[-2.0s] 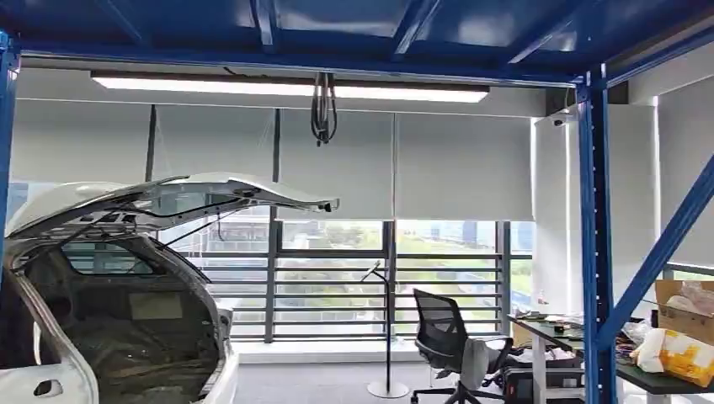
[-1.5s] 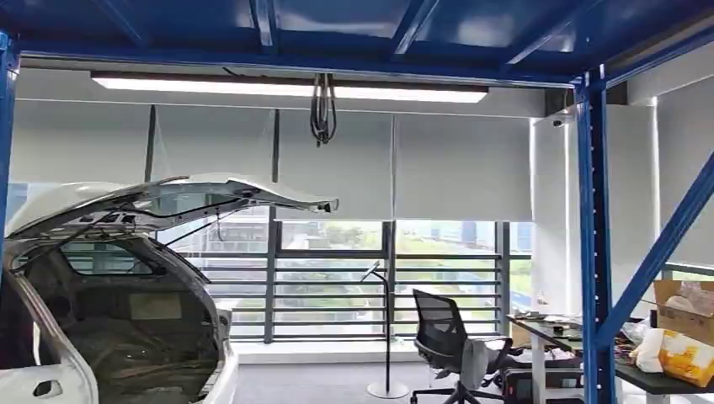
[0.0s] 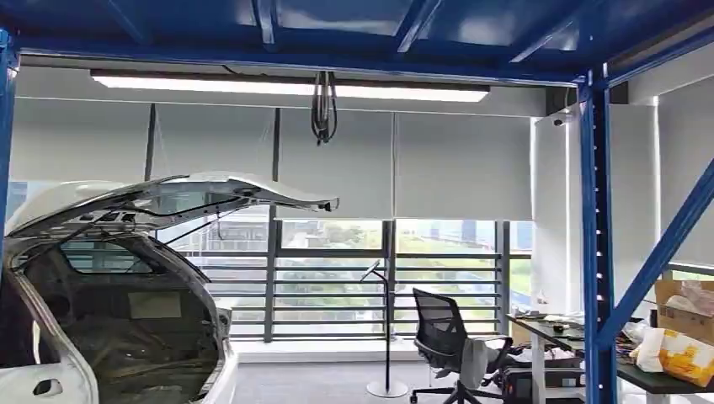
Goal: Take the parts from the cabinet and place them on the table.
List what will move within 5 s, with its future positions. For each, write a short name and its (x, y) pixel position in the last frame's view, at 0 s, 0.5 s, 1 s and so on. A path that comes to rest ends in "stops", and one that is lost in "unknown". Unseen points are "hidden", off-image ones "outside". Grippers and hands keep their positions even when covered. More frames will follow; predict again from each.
black panel part: hidden hidden hidden hidden hidden (368, 386) (440, 377) (431, 376) (393, 382) (387, 387) (430, 388)

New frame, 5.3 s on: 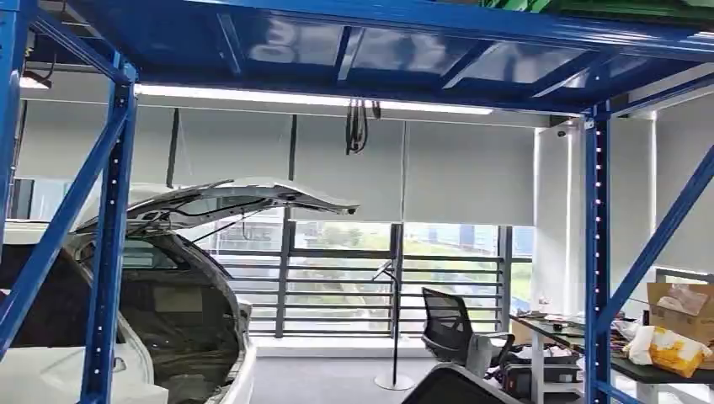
black panel part: (455, 388) (497, 383) (515, 386) (502, 385) hidden hidden hidden hidden hidden hidden hidden

